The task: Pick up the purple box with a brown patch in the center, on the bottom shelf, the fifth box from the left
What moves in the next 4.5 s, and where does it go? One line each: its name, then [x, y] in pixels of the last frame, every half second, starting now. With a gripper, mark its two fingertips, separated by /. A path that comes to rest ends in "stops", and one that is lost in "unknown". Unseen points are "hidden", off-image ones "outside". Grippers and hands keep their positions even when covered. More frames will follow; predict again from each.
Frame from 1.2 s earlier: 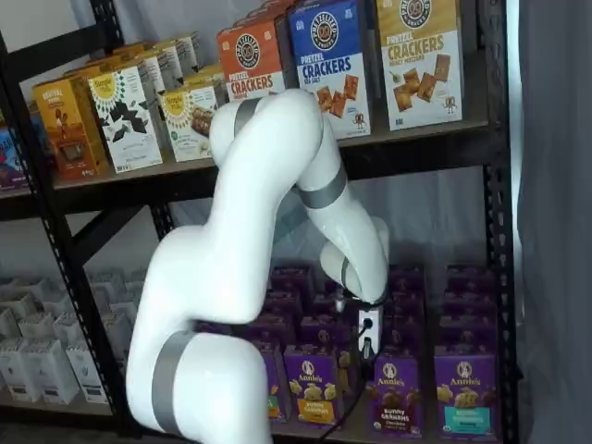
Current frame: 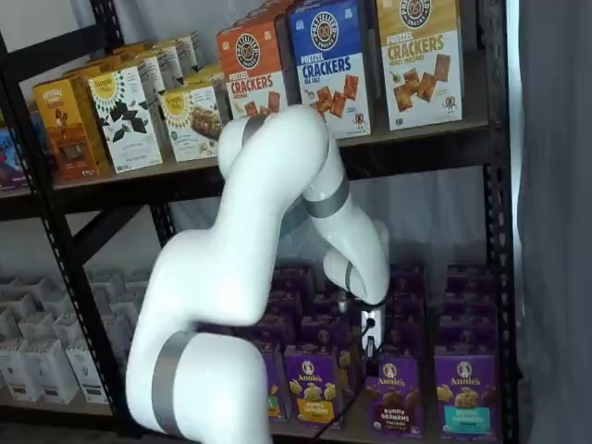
purple Annie's box with brown patch: [396, 394] [396, 394] [396, 394] [396, 394] [396, 395] [395, 394] [393, 396] [386, 399] [374, 403] [367, 404]
gripper: [372, 372]/[375, 340] [375, 380]/[378, 349] [377, 384]/[380, 353] [378, 383]/[381, 360] [378, 381]/[380, 363] [378, 379]/[379, 365] [377, 379]/[378, 368] [369, 381]/[370, 371] [357, 383]/[359, 373] [347, 385]/[349, 373]

